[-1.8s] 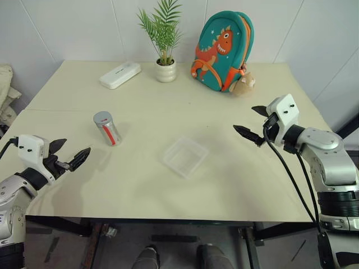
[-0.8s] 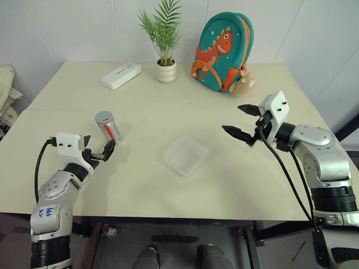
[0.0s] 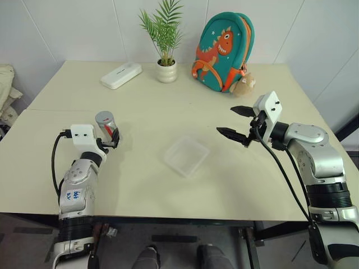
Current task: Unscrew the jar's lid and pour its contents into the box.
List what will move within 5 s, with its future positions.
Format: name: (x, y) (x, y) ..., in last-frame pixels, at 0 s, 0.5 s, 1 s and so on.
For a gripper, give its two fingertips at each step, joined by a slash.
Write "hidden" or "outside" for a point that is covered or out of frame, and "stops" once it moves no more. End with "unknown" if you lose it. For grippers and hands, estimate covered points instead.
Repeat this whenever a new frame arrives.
silver jar with red stripe: (109, 130) (109, 130) (111, 128) (138, 130) (159, 132) (168, 133) (170, 134) (171, 137) (172, 137) (173, 134) (171, 137)
gray lid with red arrow: (104, 118) (104, 118) (105, 117) (135, 115) (158, 116) (169, 118) (171, 119) (172, 121) (173, 122) (174, 118) (173, 121)
left gripper: (93, 127)/(118, 128) (96, 118)/(118, 119) (99, 117)/(119, 119) (133, 113)/(149, 124) (159, 114)/(170, 131) (171, 115)/(178, 135) (174, 116)/(179, 137) (176, 117)/(180, 139) (177, 118)/(181, 140) (178, 115)/(181, 137) (177, 118)/(180, 139)
right gripper: (216, 128)/(230, 109) (217, 128)/(230, 109) (214, 129)/(226, 109) (193, 122)/(208, 98) (171, 119)/(190, 97) (156, 122)/(177, 103) (155, 125)/(174, 107) (159, 129)/(171, 110) (161, 130)/(169, 112) (159, 130)/(169, 108) (153, 128)/(161, 98)

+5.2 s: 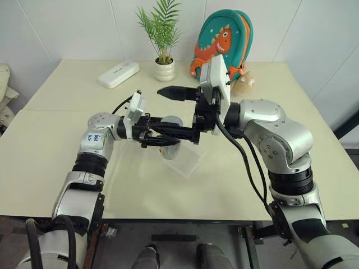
silver jar with red stripe: (170, 140) (173, 139) (175, 137) (175, 137) (171, 136) (171, 137) (175, 137) stops
gray lid with red arrow: (172, 124) (173, 123) (176, 122) (175, 121) (171, 120) (171, 121) (175, 121) (178, 120) (177, 122) (174, 121) (173, 120)
left gripper: (176, 122)/(179, 141) (178, 119)/(182, 140) (181, 118)/(185, 140) (181, 118)/(185, 140) (176, 117)/(181, 138) (176, 117)/(181, 138) (181, 118)/(185, 140) (183, 117)/(187, 139) (182, 119)/(186, 141) (180, 118)/(185, 140) (179, 118)/(184, 139)
right gripper: (150, 126)/(156, 92) (146, 122)/(156, 92) (151, 123)/(159, 95) (155, 126)/(164, 99) (166, 129)/(176, 101) (167, 111)/(181, 85) (152, 123)/(163, 96) (154, 121)/(163, 95) (158, 128)/(167, 103) (173, 131)/(182, 104) (183, 115)/(196, 90)

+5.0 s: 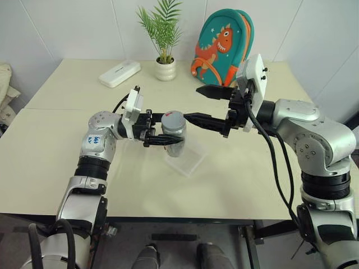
right gripper: (183, 115)/(196, 90) (152, 120)/(163, 94) (154, 127)/(165, 103) (160, 128)/(172, 104) (168, 131)/(179, 107) (173, 132)/(185, 108) (182, 131)/(195, 107) (183, 130)/(196, 103) (159, 128)/(172, 104) (162, 128)/(174, 104) (166, 128)/(177, 105)

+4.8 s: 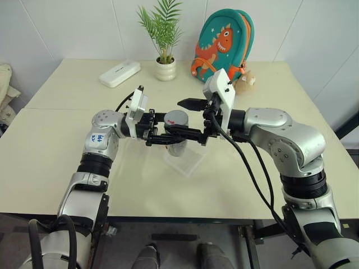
silver jar with red stripe: (176, 137) (176, 137) (177, 137) (177, 137) (177, 136) (176, 137) (177, 139) (175, 148) (164, 133) (150, 115) (147, 110)
gray lid with red arrow: (176, 120) (176, 120) (177, 120) (177, 119) (177, 119) (176, 120) (177, 122) (185, 102) (220, 115) (239, 154) (239, 170)
left gripper: (182, 118)/(186, 139) (182, 118)/(186, 139) (182, 118)/(186, 139) (182, 117)/(186, 139) (182, 117)/(186, 138) (181, 117)/(186, 139) (183, 119)/(187, 141) (182, 131)/(185, 151) (167, 116)/(174, 137) (151, 98)/(161, 117) (149, 94)/(159, 114)
right gripper: (165, 128)/(177, 103) (167, 128)/(177, 107) (168, 128)/(176, 110) (168, 128)/(176, 109) (168, 127)/(176, 109) (169, 129)/(174, 110) (171, 131)/(175, 112) (177, 111)/(183, 90) (211, 120)/(220, 105) (231, 153)/(246, 141) (233, 164)/(249, 148)

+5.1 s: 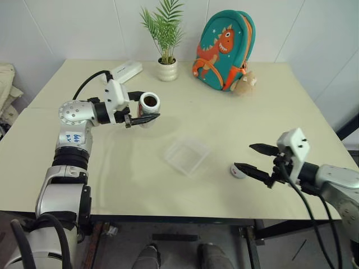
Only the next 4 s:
silver jar with red stripe: (148, 110) (174, 117) (186, 118) (191, 109) (162, 98) (144, 114) (150, 127) stops
small brown capsule: hidden hidden (181, 156) (191, 167) stops
left gripper: (149, 94)/(160, 115) (179, 123)/(187, 109) (189, 123)/(196, 128) (196, 116)/(203, 120) (160, 90)/(175, 100) (134, 101)/(153, 107) (145, 113)/(163, 123) (140, 118)/(159, 130) (130, 129)/(145, 142)
right gripper: (234, 164)/(249, 146) (245, 179)/(254, 153) (238, 173)/(248, 149) (233, 168)/(245, 145) (233, 166)/(244, 143) (234, 163)/(245, 141) (234, 165)/(245, 142) (235, 163)/(244, 141) (238, 164)/(245, 141)

